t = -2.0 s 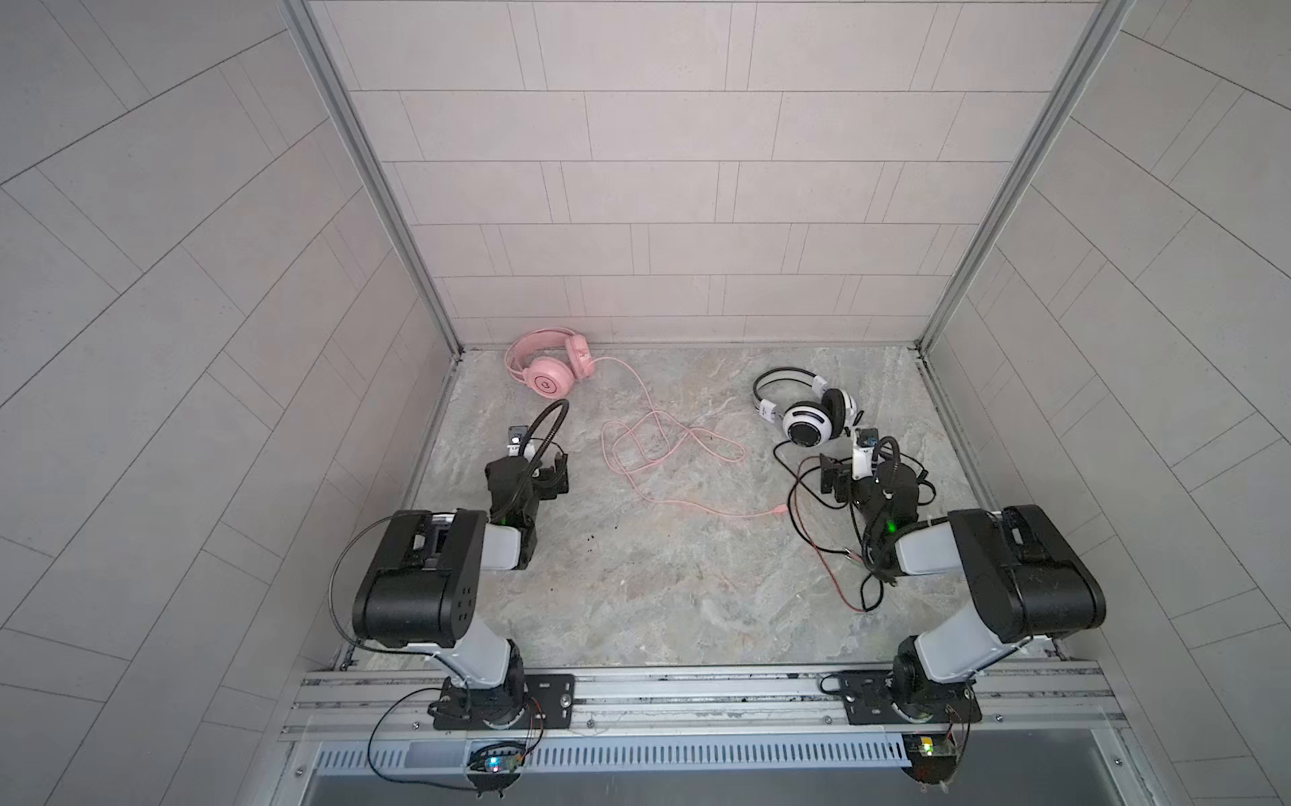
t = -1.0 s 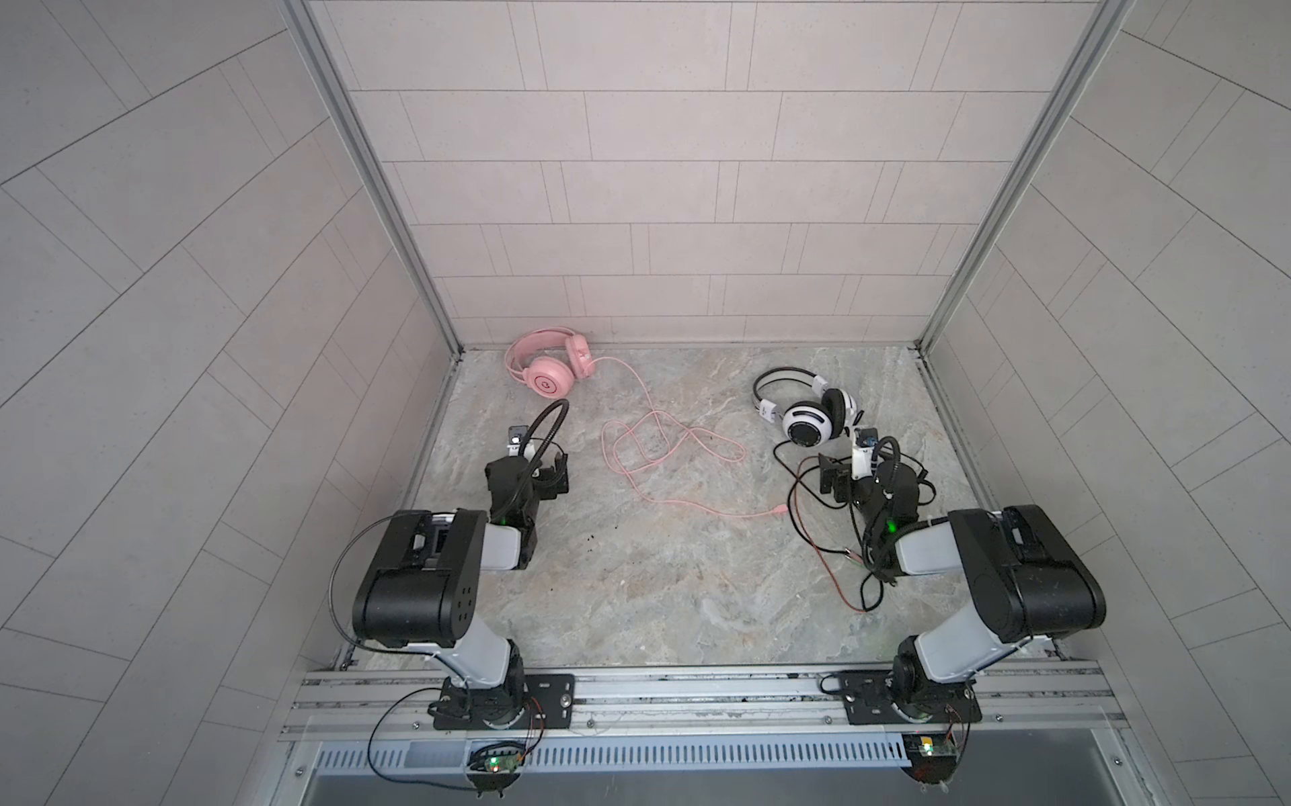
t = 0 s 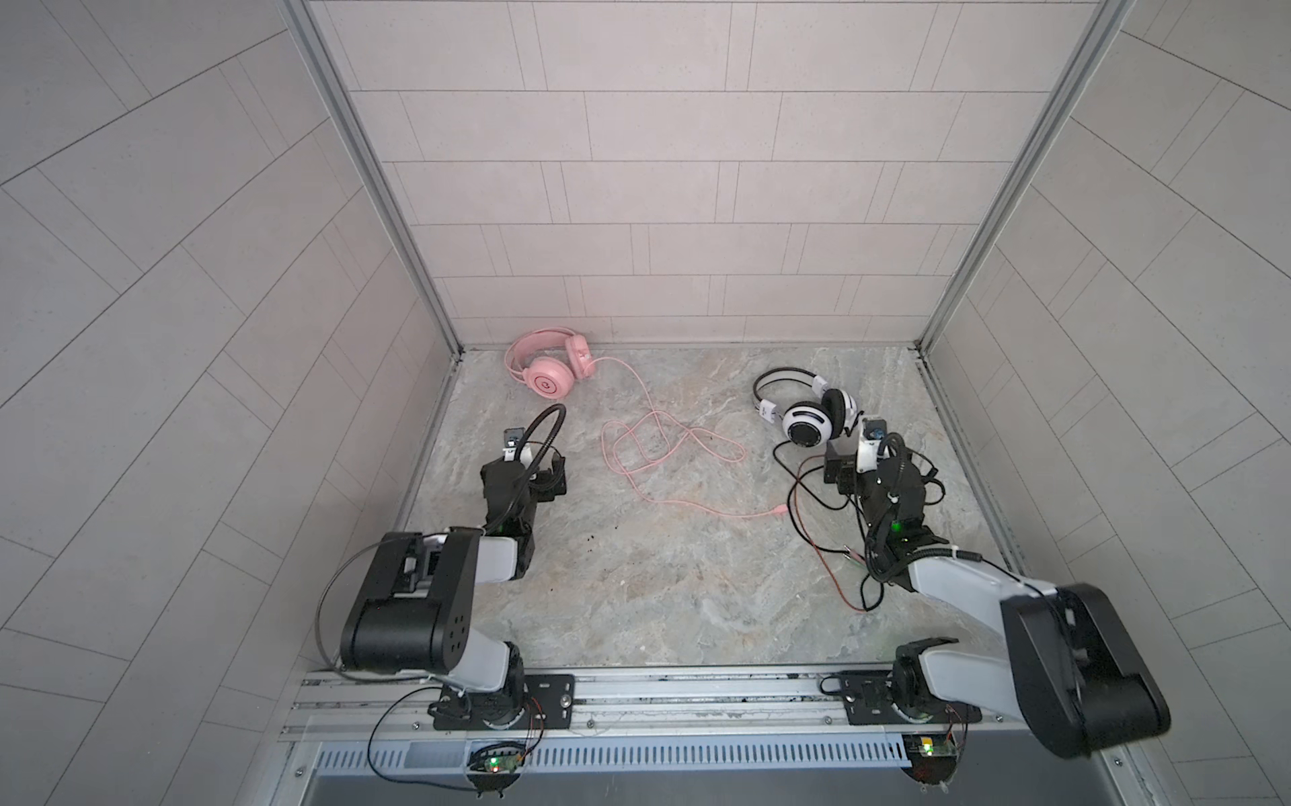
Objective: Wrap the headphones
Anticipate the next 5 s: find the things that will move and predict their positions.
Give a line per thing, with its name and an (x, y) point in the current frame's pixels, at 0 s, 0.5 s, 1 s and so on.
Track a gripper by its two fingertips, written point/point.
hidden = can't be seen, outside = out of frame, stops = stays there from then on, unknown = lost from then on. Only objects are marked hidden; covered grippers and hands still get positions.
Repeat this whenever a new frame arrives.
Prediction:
left gripper: (537, 459)/(559, 457) (510, 447)/(533, 439) (512, 449)/(537, 445) (517, 449)/(542, 445) (520, 449)/(544, 445) (519, 451)/(542, 447) (513, 428)/(535, 427) (506, 347)/(528, 365) (512, 339)/(531, 357) (521, 341)/(539, 357) (524, 359)/(537, 373)
right gripper: (829, 449)/(851, 451) (835, 433)/(857, 429) (839, 425)/(857, 415) (841, 471)/(856, 482) (843, 472)/(860, 489) (796, 449)/(809, 474) (757, 436)/(767, 463) (743, 437)/(762, 462) (747, 437)/(769, 461) (752, 424)/(774, 453) (750, 421)/(773, 451)

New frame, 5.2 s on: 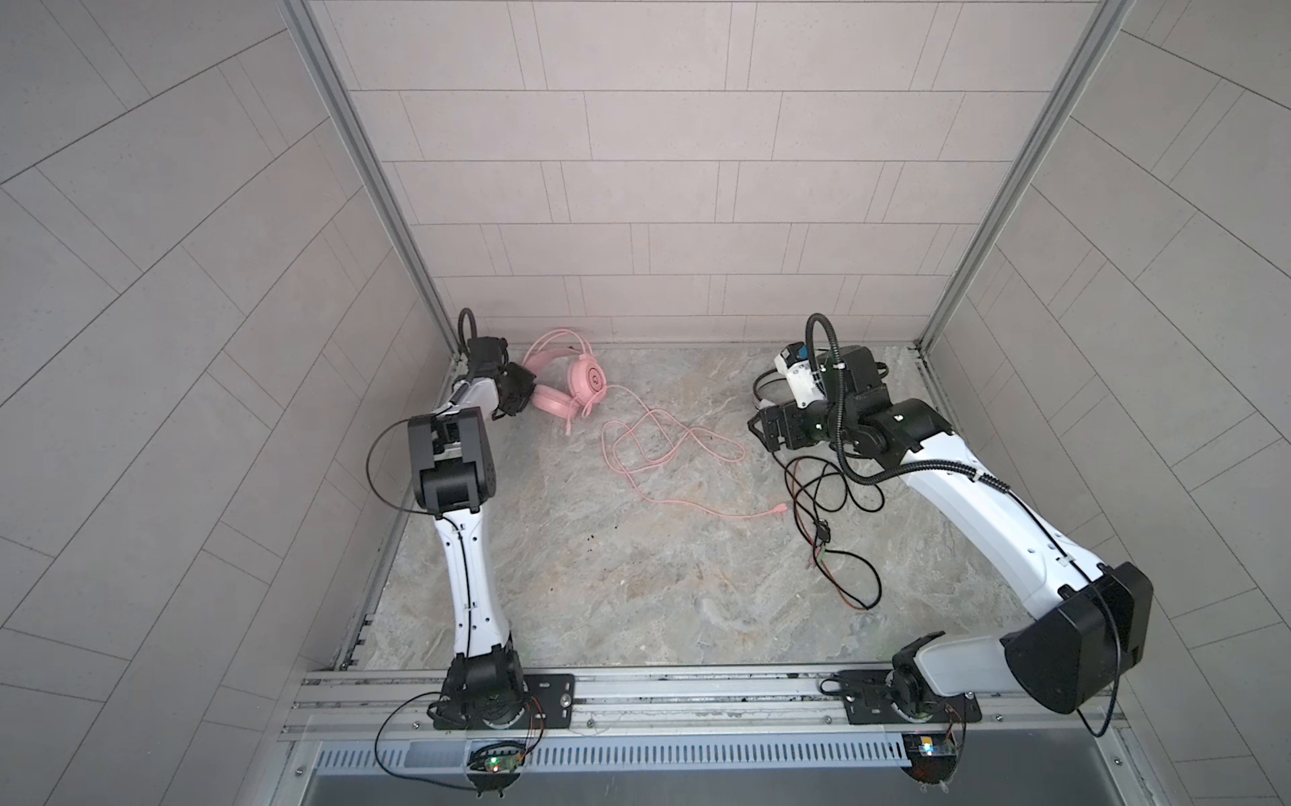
pink headphones with cable: (563, 377) (554, 411) (576, 432) (592, 447) (586, 445) (605, 447) (633, 458) (643, 469) (641, 475) (646, 470) (637, 451)
left gripper: (524, 369)/(535, 381) (513, 422)/(525, 431) (520, 428)/(530, 430) (533, 441)/(543, 445) (527, 437)/(537, 441) (566, 422)/(589, 429) (599, 411)/(616, 415) (615, 415)/(630, 417) (616, 426)/(631, 429) (602, 432)/(612, 438) (580, 426)/(590, 432)
right gripper: (748, 421)/(773, 451) (705, 443)/(734, 472) (629, 469)/(664, 508) (600, 469)/(624, 511) (606, 464)/(621, 505) (636, 465)/(648, 499) (667, 459)/(683, 488) (681, 460)/(701, 488) (682, 465)/(705, 494) (688, 459)/(713, 490) (721, 440)/(746, 473)

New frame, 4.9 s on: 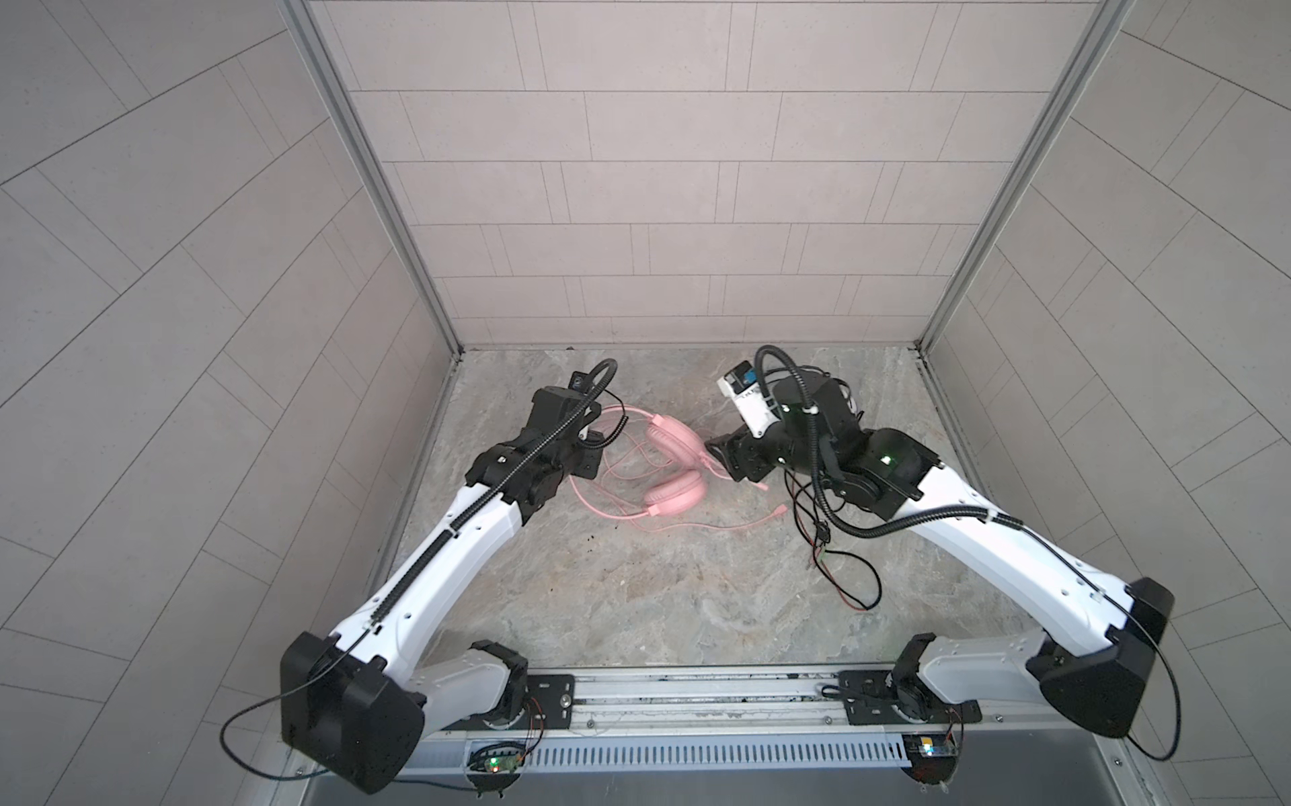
pink headphones with cable: (641, 463) (621, 399) (552, 311) (483, 224) (430, 165) (423, 167) (452, 197) (558, 303) (645, 374) (664, 405) (662, 415)
left gripper: (589, 435)/(599, 441) (547, 387)/(555, 395) (505, 326)/(512, 333) (463, 264)/(469, 271) (436, 224)/(442, 230) (435, 229)/(441, 235) (438, 256)/(444, 262) (503, 335)/(509, 343) (582, 372)/(588, 382) (606, 390)/(612, 400) (605, 397)/(611, 407)
right gripper: (706, 443)/(734, 478) (779, 425)/(793, 453) (729, 426)/(745, 452) (679, 427)/(697, 450) (655, 431)/(673, 452) (663, 440)/(681, 458) (660, 445)/(680, 463) (711, 463)/(729, 486) (746, 449)/(756, 459) (747, 424)/(756, 434) (760, 399)/(768, 408)

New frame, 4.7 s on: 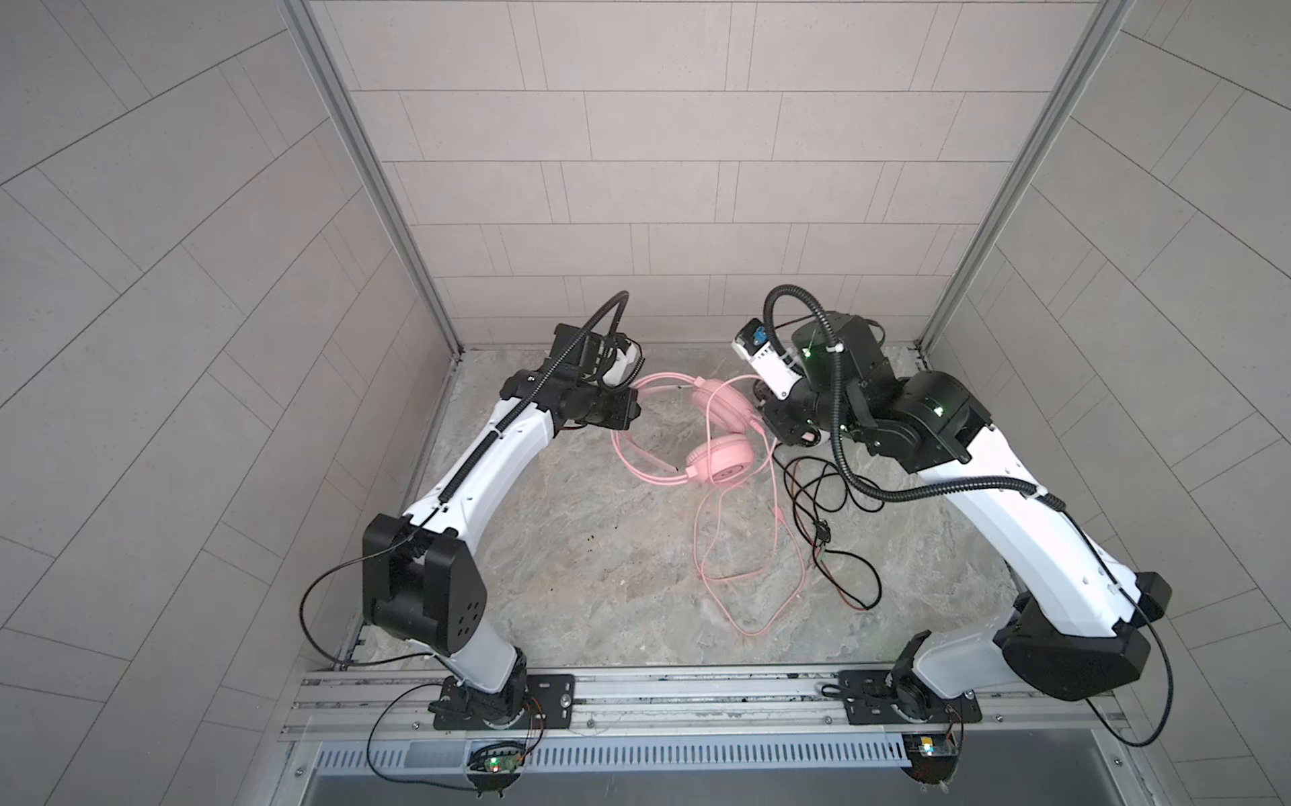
pink headphones with cable: (688, 429) (639, 404) (557, 382) (528, 371) (526, 345) (518, 309) (511, 274) (512, 270) (525, 307) (623, 391) (644, 423)
left gripper: (631, 403)/(637, 413) (581, 391)/(588, 401) (510, 390)/(516, 400) (482, 391)/(488, 401) (474, 370)/(480, 380) (461, 339)/(468, 350) (448, 309)/(456, 319) (449, 305)/(457, 315) (470, 336)/(478, 346) (561, 388)/(567, 398) (590, 408)/(592, 418)
right gripper: (756, 393)/(765, 403) (762, 403)/(771, 412) (865, 384)/(872, 392) (849, 426)/(857, 441) (777, 463)/(790, 479) (721, 477)/(737, 489) (664, 491)/(683, 500) (663, 504)/(682, 514) (677, 515)/(699, 533) (697, 478)/(707, 486) (740, 423)/(746, 429)

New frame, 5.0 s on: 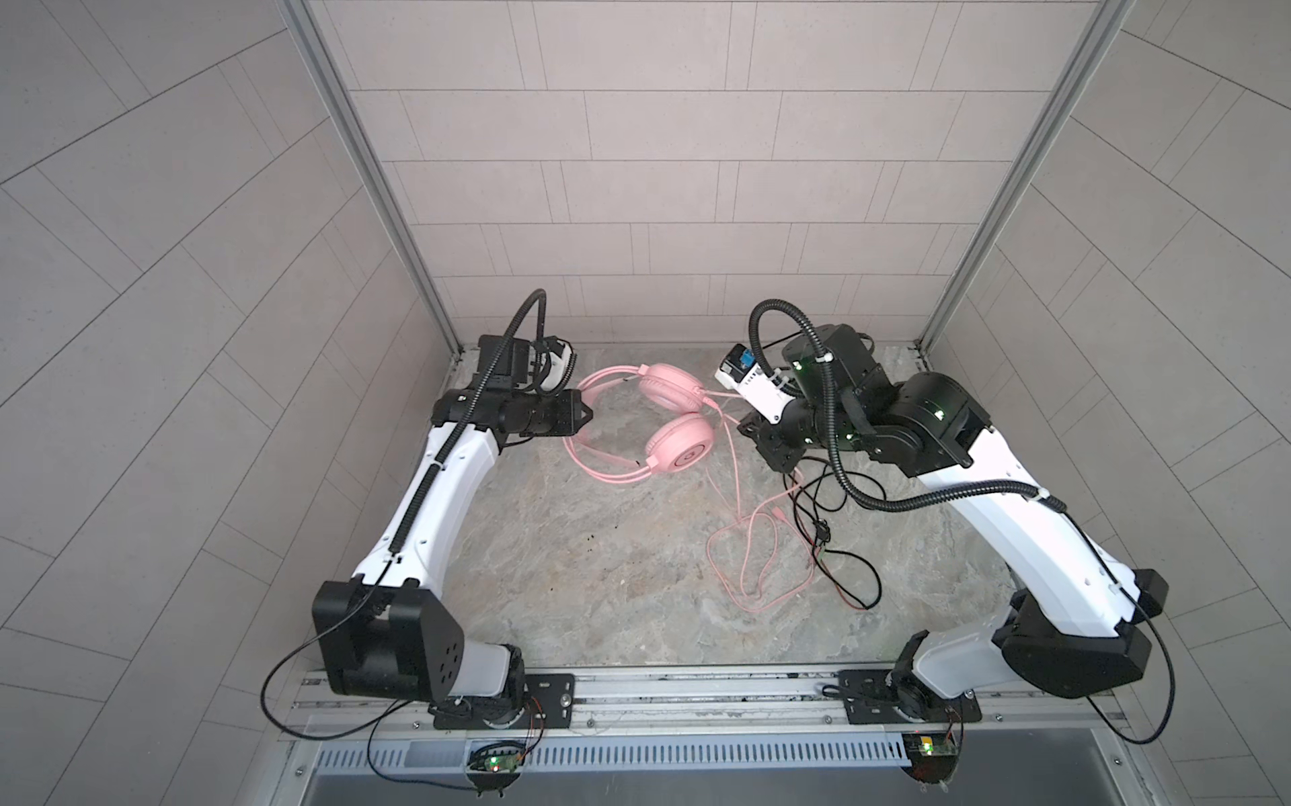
pink headphones with cable: (643, 421) (652, 444) (666, 469) (687, 489) (682, 458) (672, 427) (652, 401) (637, 386) (648, 401) (653, 409) (645, 390)
left gripper: (589, 407)/(591, 417) (601, 422)/(602, 432) (620, 438)/(619, 447) (646, 449)/(644, 457) (636, 417)/(634, 425) (617, 392)/(615, 400) (589, 381)/(589, 389) (571, 378)/(573, 386) (590, 389)/(591, 397) (596, 392)/(596, 400) (586, 375)/(587, 383)
right gripper: (738, 425)/(744, 431) (758, 397)/(763, 404) (774, 367)/(778, 375) (737, 375)/(741, 383) (749, 424)/(753, 432) (749, 455)/(754, 463) (740, 457)/(745, 464) (744, 445)/(748, 452) (786, 401)/(788, 409) (810, 356)/(810, 364) (794, 377)/(794, 385)

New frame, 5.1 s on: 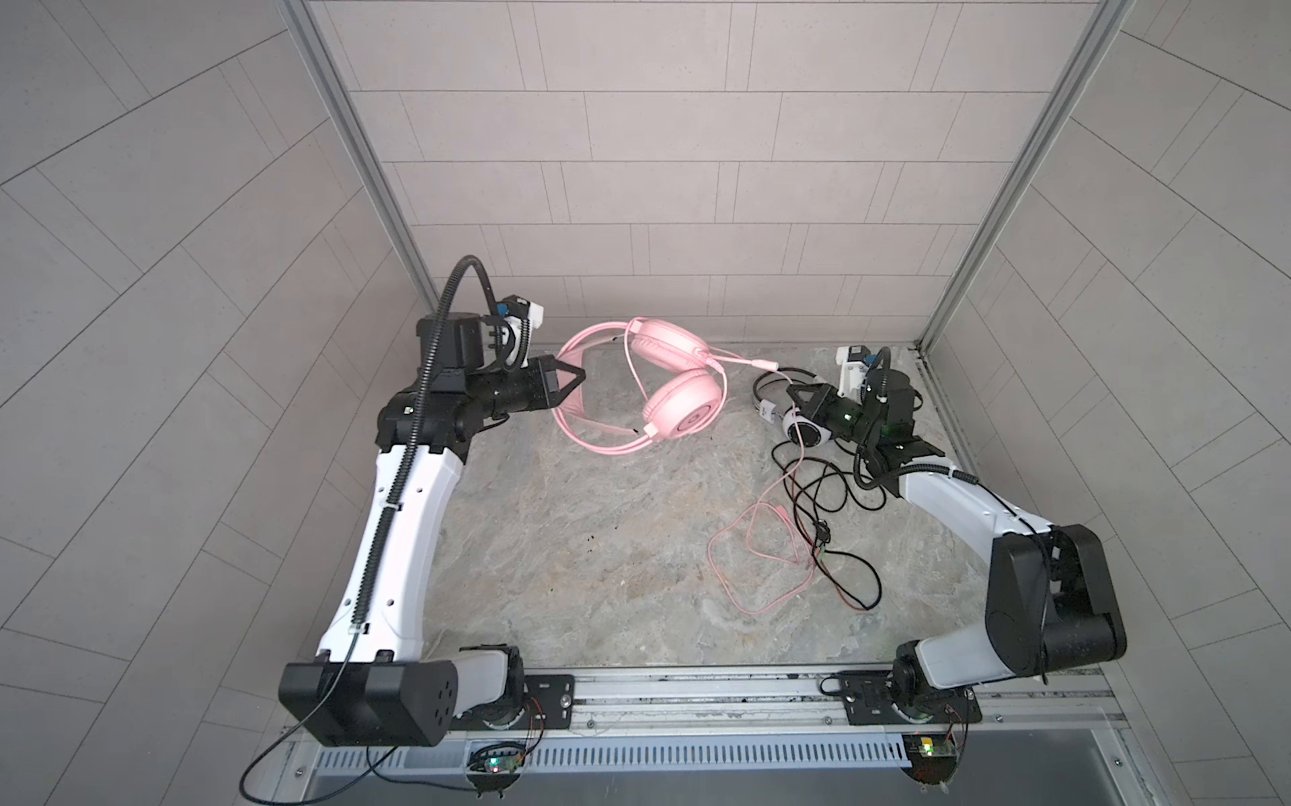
pink headphones with cable: (643, 385) (637, 337) (626, 306) (619, 282) (600, 253) (578, 233) (565, 252) (539, 268) (579, 355) (621, 406) (658, 456)
left gripper: (583, 371)/(585, 379) (575, 322)/(577, 330) (567, 284)/(569, 292) (557, 261)/(559, 270) (539, 239)/(541, 247) (518, 226)/(520, 234) (506, 248)/(508, 256) (492, 274)/(496, 284) (545, 341)/(549, 351) (587, 379)/(591, 389) (626, 417)/(630, 427)
right gripper: (789, 385)/(789, 393) (726, 429)/(728, 435) (696, 438)/(698, 444) (684, 452)/(687, 458) (668, 476)/(670, 482) (654, 501)/(656, 507) (676, 526)/(678, 532) (698, 508)/(702, 514) (740, 447)/(744, 453) (775, 406)/(779, 413) (806, 366)/(810, 374)

